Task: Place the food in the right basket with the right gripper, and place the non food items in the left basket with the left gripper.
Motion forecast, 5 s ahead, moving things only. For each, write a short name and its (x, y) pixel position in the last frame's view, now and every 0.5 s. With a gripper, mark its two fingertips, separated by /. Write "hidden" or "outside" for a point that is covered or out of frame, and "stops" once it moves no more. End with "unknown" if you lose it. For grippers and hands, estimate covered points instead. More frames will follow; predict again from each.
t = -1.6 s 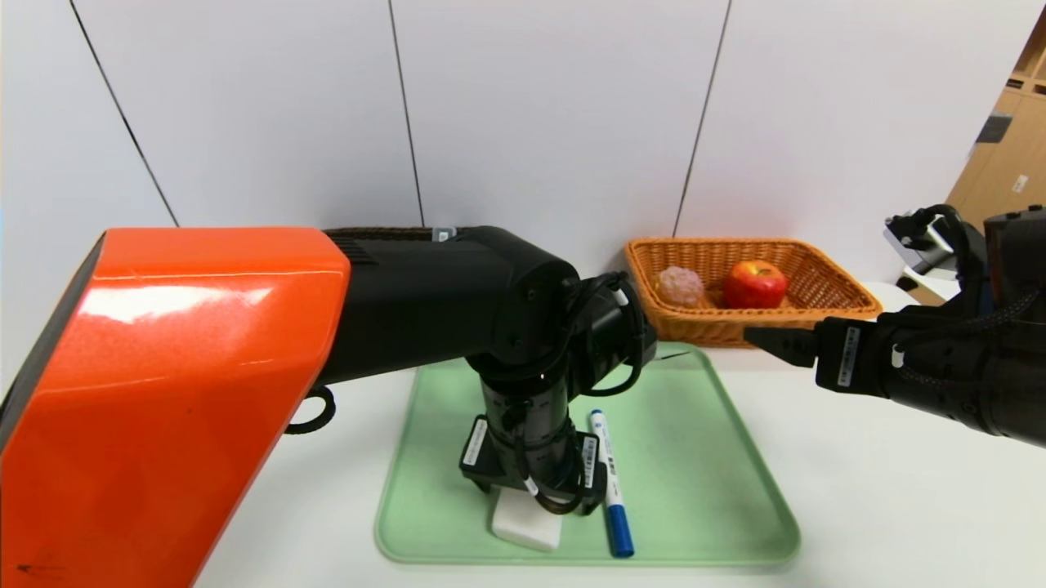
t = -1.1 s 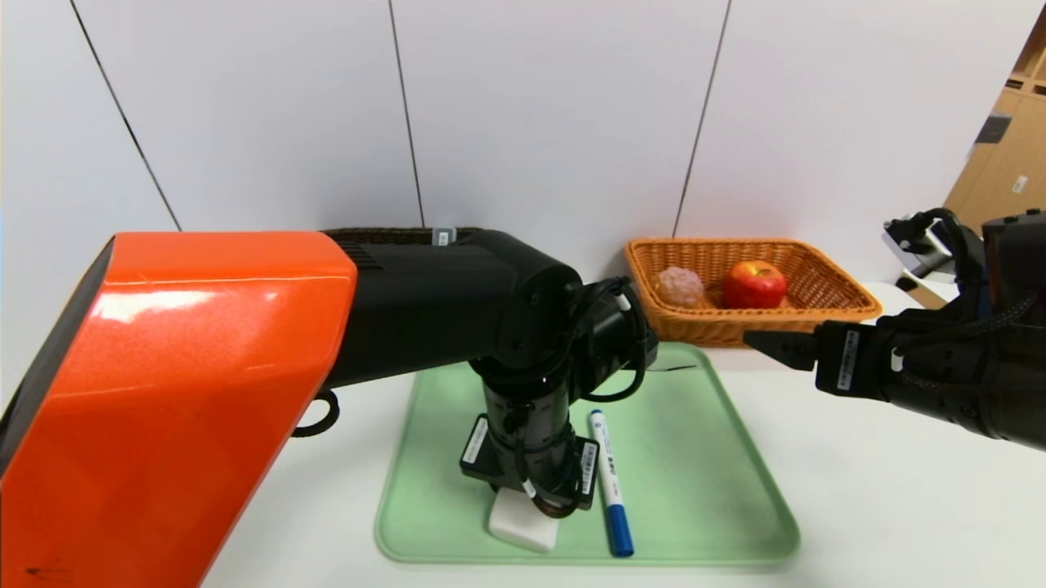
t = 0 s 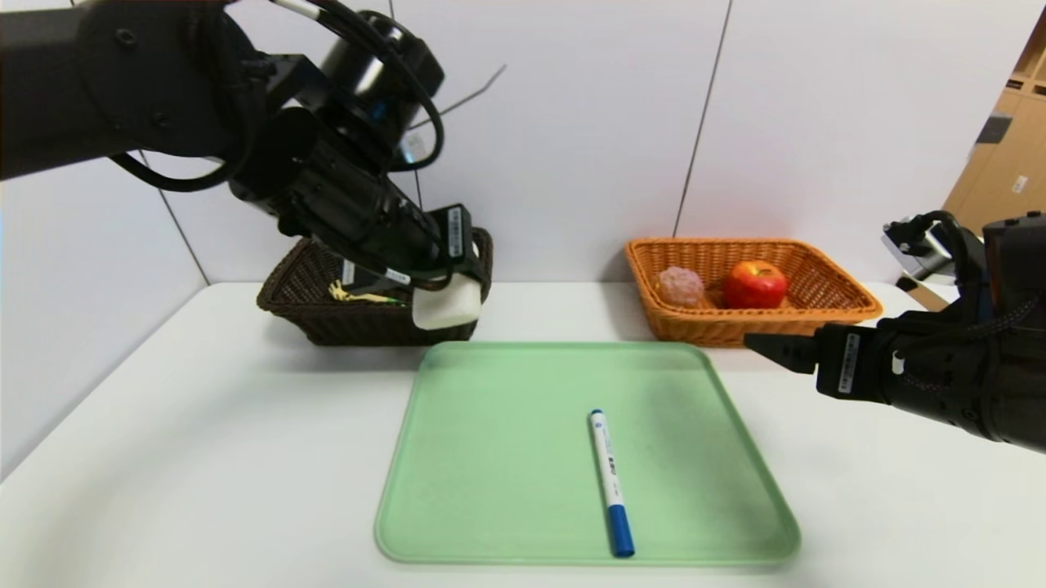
white rounded block: (446, 301) (405, 284) (363, 268) (359, 281) (359, 289) (360, 292) (360, 292) (360, 292) hidden hidden (360, 292)
robot's left gripper: (429, 289)/(477, 279) (349, 241)/(388, 226) (341, 258)/(374, 244) (344, 275)/(377, 261) (338, 278)/(380, 262) (337, 252)/(392, 232) (452, 278)/(537, 271) (540, 393)/(637, 393) (559, 448)/(653, 449) (558, 459)/(648, 469) (558, 461)/(647, 473)
robot's right gripper: (758, 342)/(841, 348) (759, 351)/(842, 355) (761, 364)/(844, 367) (760, 367)/(844, 370) (765, 367)/(848, 370) (768, 371)/(852, 374) (767, 378)/(851, 381) (765, 381)/(849, 385) (758, 385)/(840, 389) (751, 390)/(832, 393) (747, 390)/(828, 393)

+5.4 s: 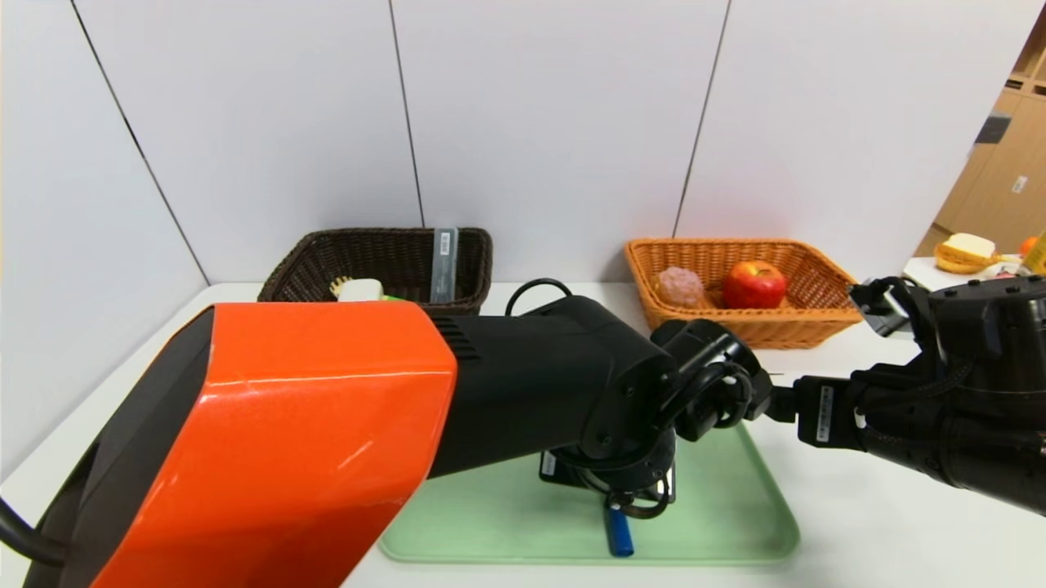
white marker with blue cap: (610, 483) (608, 485) (608, 414) (465, 244) (353, 223) (363, 277) hidden hidden hidden hidden hidden
robot's left gripper: (566, 463)/(640, 474) (604, 473)/(612, 474) (615, 416)/(623, 417) (480, 216)/(485, 213) (347, 211)/(352, 207) (333, 253)/(354, 239) (312, 234)/(357, 207) (211, 183)/(293, 163) outside outside outside
robot's right gripper: (747, 390)/(828, 393) (747, 387)/(827, 389) (749, 386)/(830, 389) (748, 385)/(830, 388) (746, 383)/(827, 386) (744, 376)/(825, 379) (746, 352)/(827, 356) (769, 291)/(855, 280) (937, 307)/outside outside outside

